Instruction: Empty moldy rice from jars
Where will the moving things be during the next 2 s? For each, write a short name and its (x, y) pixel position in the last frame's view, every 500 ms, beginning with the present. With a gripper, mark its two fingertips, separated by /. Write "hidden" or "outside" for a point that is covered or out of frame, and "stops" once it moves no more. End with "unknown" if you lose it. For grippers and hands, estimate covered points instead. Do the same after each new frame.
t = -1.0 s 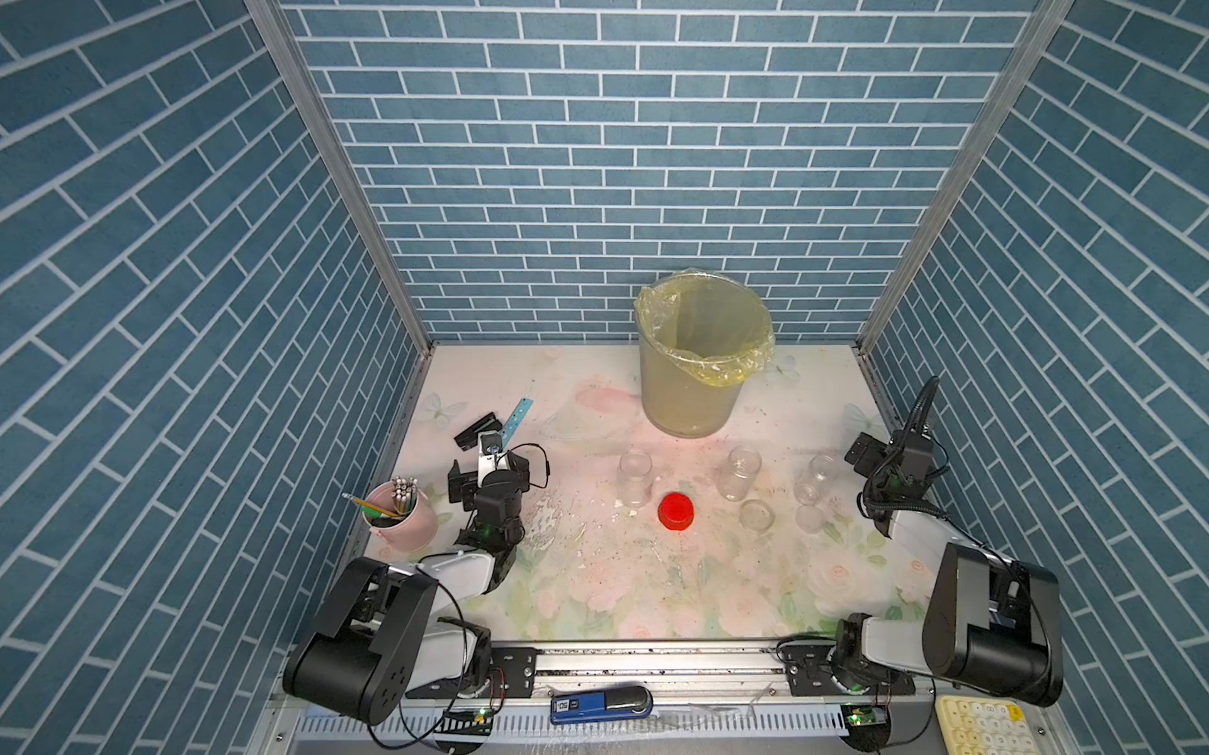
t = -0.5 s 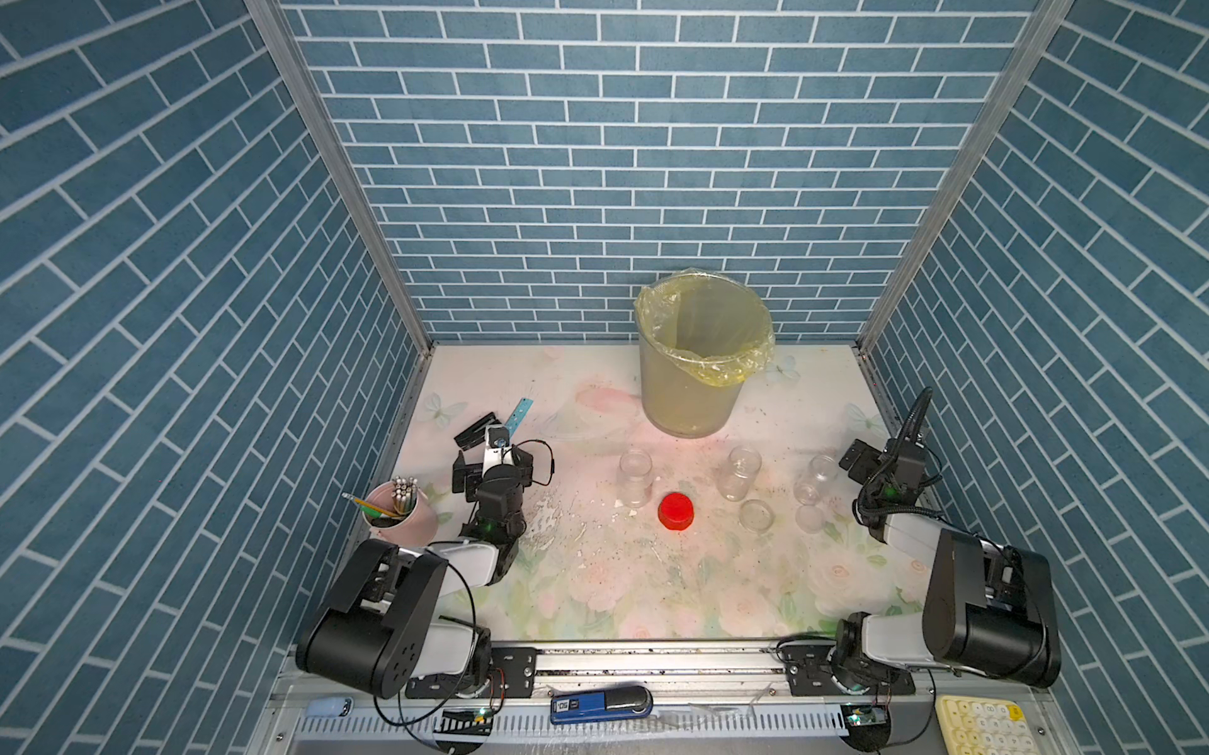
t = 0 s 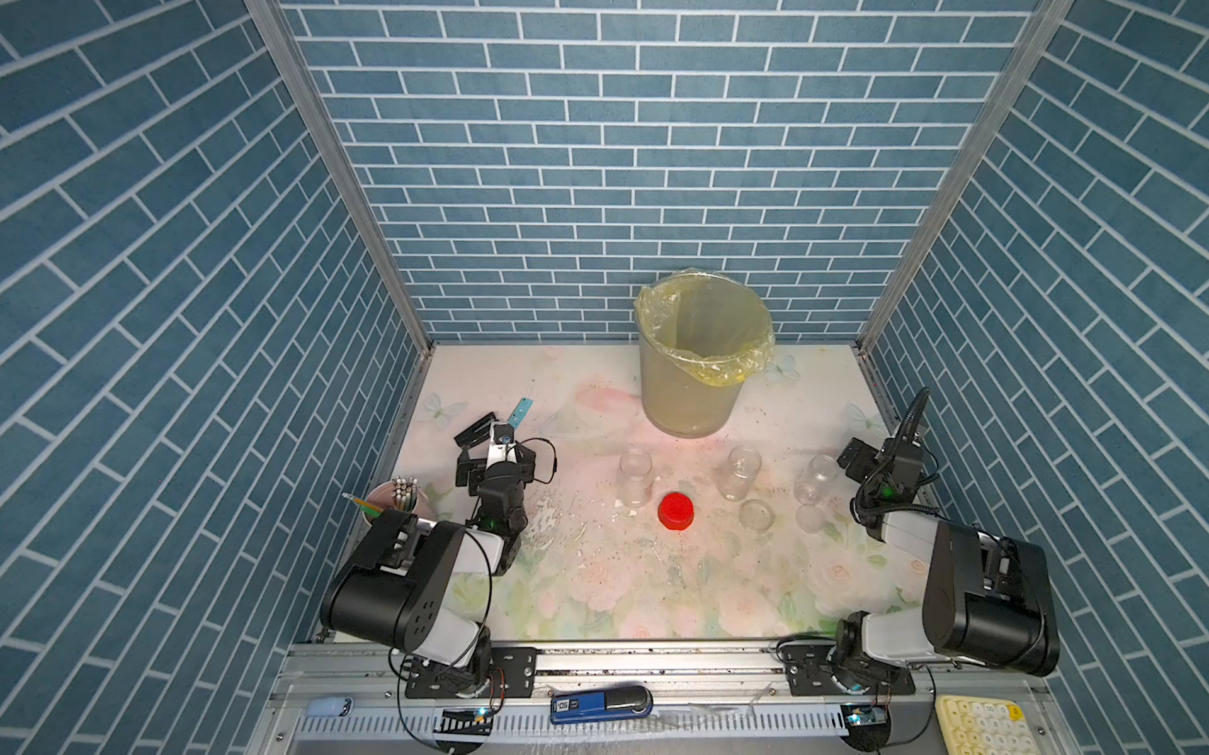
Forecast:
clear jar: (816, 478) (808, 479) (802, 479) (796, 479) (791, 482)
robot's right gripper: (854, 443)/(898, 467) (837, 439)/(882, 457) (821, 439)/(867, 453) (815, 438)/(861, 449) (805, 442)/(852, 450)

